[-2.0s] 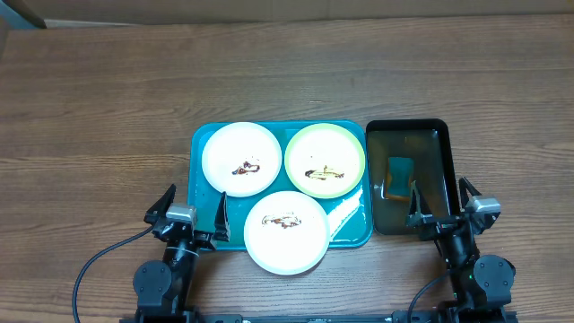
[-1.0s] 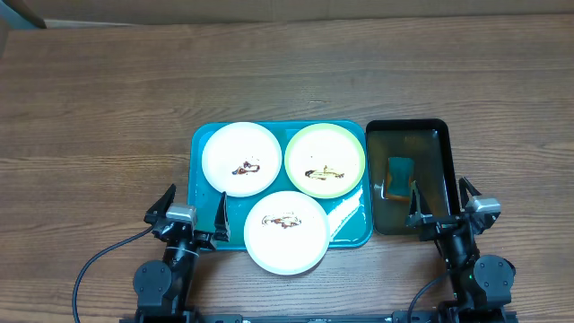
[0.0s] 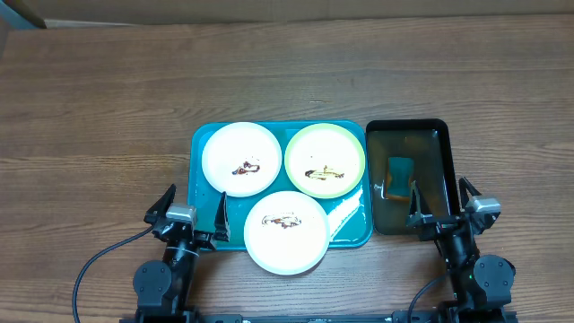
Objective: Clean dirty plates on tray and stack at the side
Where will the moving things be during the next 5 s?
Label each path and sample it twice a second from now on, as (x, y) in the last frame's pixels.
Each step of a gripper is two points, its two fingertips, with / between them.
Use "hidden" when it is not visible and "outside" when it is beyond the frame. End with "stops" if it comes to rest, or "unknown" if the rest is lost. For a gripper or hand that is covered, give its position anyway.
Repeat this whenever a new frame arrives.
robot's left gripper: (174, 188)/(221, 195) (174, 188)/(221, 195) (173, 189)/(220, 194) (167, 192)/(215, 195) (164, 185)/(214, 184) (195, 191)/(241, 196) (224, 211)/(261, 218) (231, 232)/(253, 234) (238, 231)/(253, 231) (239, 242)/(250, 242) (250, 238)/(250, 238)
robot's right gripper: (415, 184)/(461, 181) (416, 184)/(462, 181) (415, 184)/(459, 181) (418, 183)/(462, 185) (416, 170)/(463, 178) (413, 173)/(453, 180) (403, 167)/(442, 176) stops

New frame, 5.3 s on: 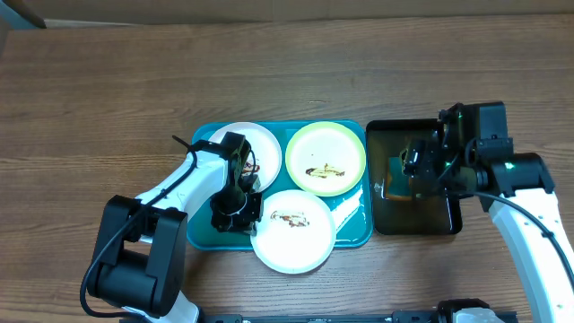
green and yellow sponge: (399, 178) (399, 178) (399, 179) (399, 181) (398, 183) (401, 175) (400, 177) (393, 170) (340, 182) (297, 206) (284, 216)
robot's right gripper: (403, 161)/(439, 167) (395, 173)/(424, 176) (393, 176)/(417, 180) (396, 182)/(410, 185) (401, 185)/(402, 185) (407, 170)/(407, 170) (404, 185)/(404, 185) (402, 173)/(402, 173) (337, 188)/(337, 188) (292, 204)/(292, 204) (287, 213)/(287, 213)

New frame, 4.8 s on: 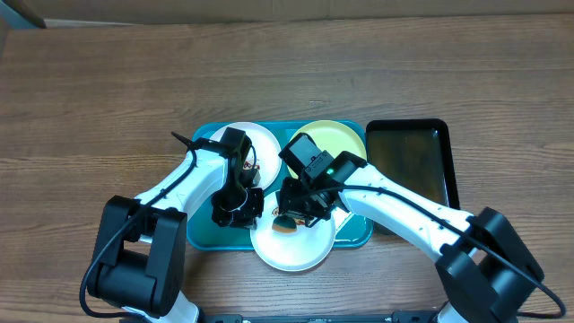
green and yellow sponge: (288, 215) (280, 217) (274, 222) (273, 225) (280, 226) (297, 222) (315, 219) (305, 209) (308, 212) (323, 216) (312, 214)
robot's right gripper: (291, 212)/(291, 212) (284, 214)/(284, 214) (277, 221)/(277, 221) (276, 222)/(276, 222) (282, 226)/(282, 226) (305, 222)/(305, 222) (322, 221)/(322, 221) (305, 208)/(305, 208) (315, 217)/(316, 216) (331, 214)/(331, 214) (310, 200)/(311, 200)

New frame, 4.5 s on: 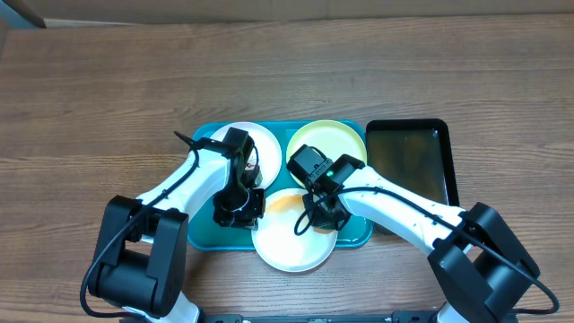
white plate with brown sauce: (294, 230) (293, 229) (293, 229) (293, 227) (293, 224) (283, 216) (265, 194) (271, 184) (273, 179) stops
green and yellow sponge: (324, 216) (312, 214) (299, 212) (318, 208) (339, 200) (384, 179) (404, 175) (405, 169) (398, 190) (396, 196) (397, 190)
robot's left gripper: (252, 227)/(252, 227) (250, 228)/(251, 228) (251, 228)/(251, 228) (252, 226)/(252, 226) (250, 226)/(251, 226) (241, 212)/(241, 212) (221, 191)/(221, 191) (233, 176)/(233, 176) (239, 170)/(239, 170) stops
robot's right gripper: (332, 214)/(332, 214) (309, 200)/(310, 200) (297, 212)/(297, 212) (326, 208)/(327, 208) (341, 196)/(341, 196) (398, 176)/(398, 176) (414, 175)/(415, 175) (412, 168)/(412, 168) (405, 190)/(405, 190) (399, 196)/(399, 196) (403, 179)/(403, 179)

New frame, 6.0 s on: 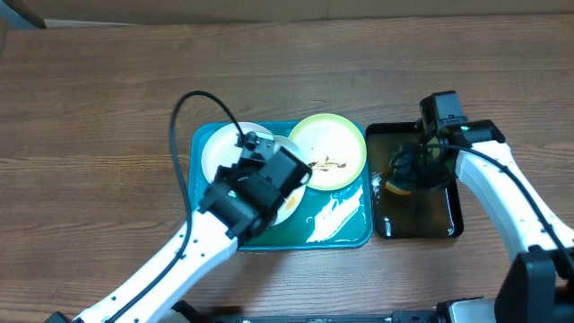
white plate with brown sauce: (271, 182) (271, 190) (257, 179) (259, 169) (258, 169) (228, 167) (189, 163) (151, 160) (143, 161) (143, 164) (143, 167)
green and yellow sponge: (402, 176) (408, 179) (409, 179) (409, 179) (409, 179) (409, 181) (410, 182) (411, 184) stops
robot's left gripper: (234, 172)/(234, 172) (232, 180)/(232, 180) (212, 169)/(212, 169) (225, 161)/(225, 161) (227, 161)/(227, 161) (176, 163)/(176, 163) (100, 178)/(100, 178) (106, 178)/(106, 178) (108, 187)/(126, 168) (185, 155)/(210, 149) (192, 127)/(220, 128)
robot's right gripper: (406, 176)/(406, 176) (412, 179)/(412, 179) (413, 179)/(413, 179) (413, 179)/(413, 179) (413, 180)/(414, 180) (414, 181)/(414, 181) (414, 181)/(414, 181) (415, 184)/(415, 184) stops

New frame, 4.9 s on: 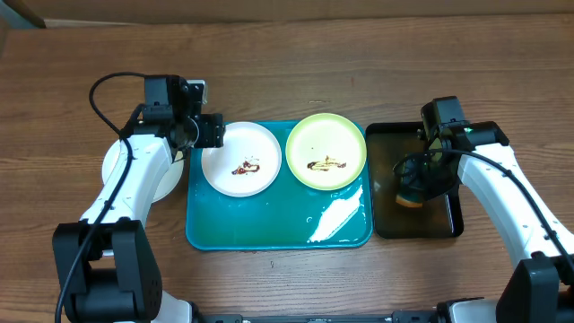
white plate with red sauce: (241, 160) (241, 160) (250, 174) (250, 188) stops
green and yellow sponge: (412, 188) (412, 188) (412, 188) (409, 176) (399, 190) (371, 182) (325, 169) (263, 190) (251, 204) (263, 195) (270, 189)
robot's left gripper: (194, 128)/(221, 128) (200, 144)/(220, 144) (211, 175)/(211, 175) (210, 193)/(210, 193) stops
robot's right gripper: (416, 189)/(416, 189) (416, 189)/(416, 189) (416, 189)/(416, 189) (414, 177)/(414, 177) (402, 192)/(402, 192) (399, 178)/(399, 178) (328, 168)/(328, 168) (263, 193)/(263, 193) (252, 206)/(252, 206) (271, 199)/(271, 199) (272, 181)/(272, 181)

